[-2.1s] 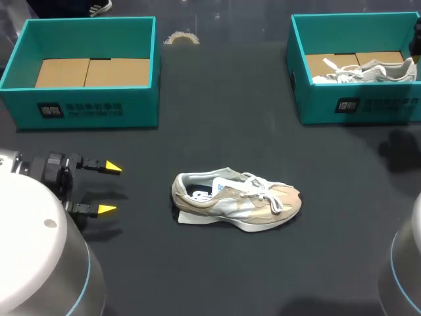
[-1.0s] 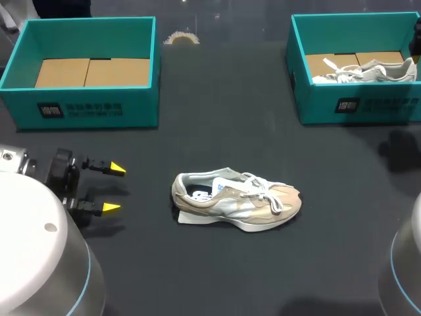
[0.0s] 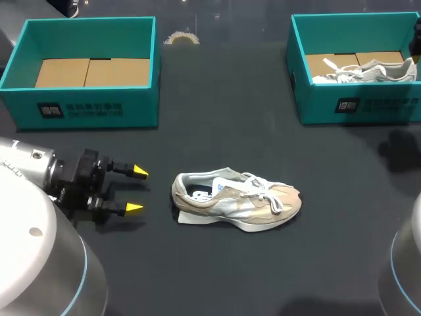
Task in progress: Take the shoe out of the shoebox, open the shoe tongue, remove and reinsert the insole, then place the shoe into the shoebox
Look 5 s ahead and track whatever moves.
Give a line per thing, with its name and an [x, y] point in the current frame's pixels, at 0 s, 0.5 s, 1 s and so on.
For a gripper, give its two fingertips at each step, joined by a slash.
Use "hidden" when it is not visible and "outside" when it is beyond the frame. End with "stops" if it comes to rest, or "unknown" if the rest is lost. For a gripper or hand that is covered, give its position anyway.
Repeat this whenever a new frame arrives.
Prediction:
robot's left gripper: [146, 179]/[142, 208] [155, 179]/[150, 207] [166, 182]/[161, 210] [174, 184]/[169, 212] [181, 184]/[177, 212] [187, 187]/[183, 215] [194, 188]/[190, 215] [201, 190]/[196, 217] [203, 190]/[199, 218] stops

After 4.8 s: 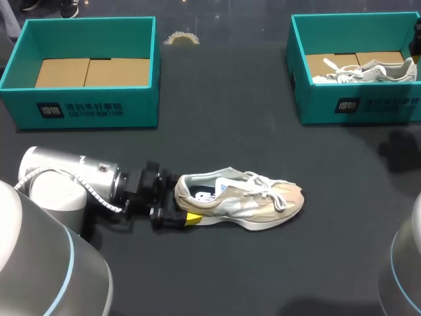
robot's right gripper: [415, 61]/outside [415, 61]/outside [415, 61]/outside [399, 68]/outside [362, 98]/[406, 97] [363, 98]/[407, 97] [342, 117]/[386, 117] [326, 136]/[371, 137] [306, 152]/[350, 151] [266, 181]/[311, 178] [261, 192]/[305, 186]

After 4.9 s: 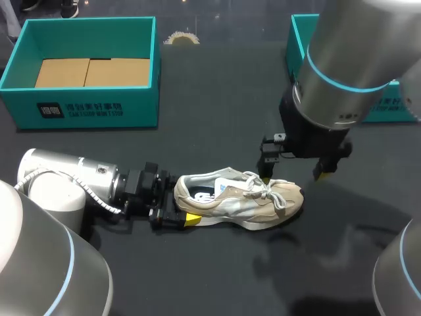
robot's right gripper: [265, 184]/[309, 180] [229, 208]/[271, 197] [206, 213]/[249, 201] [174, 208]/[219, 205] [178, 191]/[222, 189] [189, 188]/[231, 187] [193, 186]/[233, 184] [199, 184]/[238, 183] [204, 179]/[241, 177] [203, 187]/[241, 182] [205, 189]/[241, 182]

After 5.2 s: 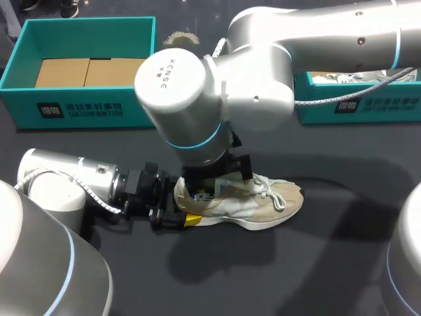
robot's right gripper: [206, 190]/[242, 182] [213, 194]/[248, 183] [217, 197]/[250, 184] [224, 193]/[249, 183] [227, 190]/[251, 181] [235, 187]/[246, 183] [241, 180]/[242, 180] [249, 176]/[250, 176] [262, 174]/[263, 174] [271, 173]/[273, 173] [280, 178]/[281, 178]

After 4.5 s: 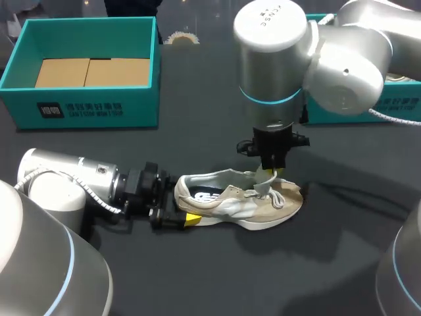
robot's right gripper: [271, 173]/[273, 173] [280, 178]/[281, 178] [290, 180]/[292, 180] [285, 178]/[304, 175] [286, 166]/[305, 161] [274, 144]/[294, 136] [245, 136]/[254, 129] [232, 135]/[232, 135] [229, 157]/[229, 157] [220, 164]/[220, 164] [208, 177]/[208, 177]

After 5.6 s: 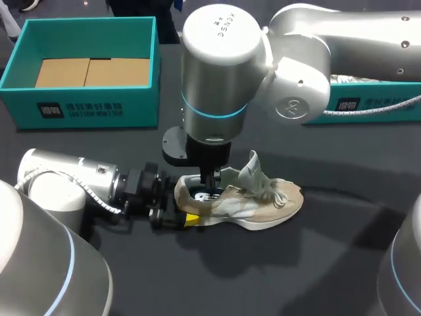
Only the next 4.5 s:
robot's right gripper: [205, 184]/[205, 184] [205, 188]/[205, 188] [206, 192]/[206, 192] [207, 196]/[207, 195] [220, 193]/[220, 193] [231, 195]/[232, 191] [235, 202]/[237, 190] [230, 207]/[231, 195] [231, 207]/[231, 204] [231, 202]/[231, 201]

